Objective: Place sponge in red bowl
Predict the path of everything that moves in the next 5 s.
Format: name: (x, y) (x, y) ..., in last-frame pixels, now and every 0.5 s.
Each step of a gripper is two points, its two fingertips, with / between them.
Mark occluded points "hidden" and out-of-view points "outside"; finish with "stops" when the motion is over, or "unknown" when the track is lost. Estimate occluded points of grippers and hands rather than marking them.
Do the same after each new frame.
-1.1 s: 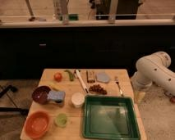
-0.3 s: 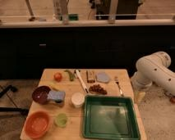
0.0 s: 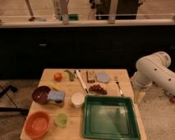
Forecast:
robot's right gripper: (135, 102)/(130, 82) (135, 102)/(130, 82) (135, 102)/(130, 82) (129, 103)/(125, 83) (115, 106)/(111, 85) (113, 106)/(108, 85) (109, 107)/(106, 87) (91, 109)/(87, 88) (82, 109)/(78, 89) (82, 108)/(78, 89) (71, 107)/(68, 88)

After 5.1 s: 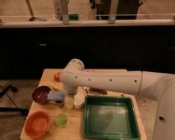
blue sponge: (56, 96) (56, 96) (56, 96) (56, 96) (56, 96) (55, 96) (53, 97) (49, 99) (37, 109) (35, 114) (35, 119)
robot's right gripper: (69, 107)/(66, 88) (62, 106)/(59, 87) (60, 105)/(57, 87) (59, 105)/(57, 88) (59, 104)/(57, 88) (58, 99)/(57, 93) (58, 95)/(57, 94) (52, 97)/(52, 96) (41, 105)/(39, 104) (35, 112)/(34, 112) (35, 118)/(34, 118)

